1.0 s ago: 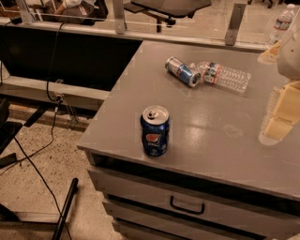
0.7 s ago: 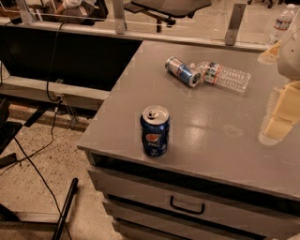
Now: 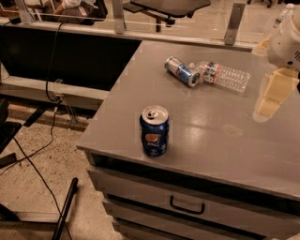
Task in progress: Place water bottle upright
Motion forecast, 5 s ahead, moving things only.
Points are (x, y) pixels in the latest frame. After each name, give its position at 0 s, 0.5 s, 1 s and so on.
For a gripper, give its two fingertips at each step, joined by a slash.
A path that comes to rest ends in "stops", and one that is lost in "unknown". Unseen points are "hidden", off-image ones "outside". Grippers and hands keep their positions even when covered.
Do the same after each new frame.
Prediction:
clear plastic water bottle: (222, 76) (222, 76) (222, 76) (222, 76) (222, 79) (221, 81) (221, 81) (226, 74) (228, 64) (232, 53) (232, 45)
slim silver and blue Red Bull can: (183, 72) (183, 72) (183, 72) (183, 72) (180, 73) (170, 76) (152, 83) (134, 89) (121, 93) stops
robot gripper with yellow fingers: (259, 119)/(254, 52) (238, 95)/(238, 44) (222, 86)/(225, 47) (210, 85)/(215, 51) (204, 84)/(209, 60) (202, 84)/(207, 68) (203, 84)/(207, 70) (207, 75)/(210, 61) (210, 61)/(212, 50) (213, 47)/(215, 36) (218, 37)/(220, 26)

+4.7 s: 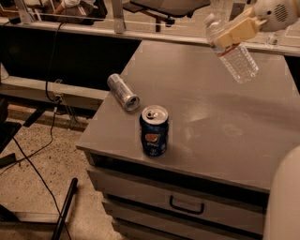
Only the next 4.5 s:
clear plastic water bottle: (232, 49) (231, 42) (220, 45) (209, 51) (204, 54) (200, 59) (197, 64) (197, 71) (198, 82) (201, 84)
robot gripper with yellow fingers: (214, 43)/(217, 32) (220, 34)/(222, 23) (211, 38)/(215, 25) (201, 45)/(206, 31) (198, 48)/(205, 35) (196, 54)/(203, 41) (193, 61)/(201, 46) (193, 68)/(201, 52) (194, 79)/(202, 58) (202, 97)/(216, 48)

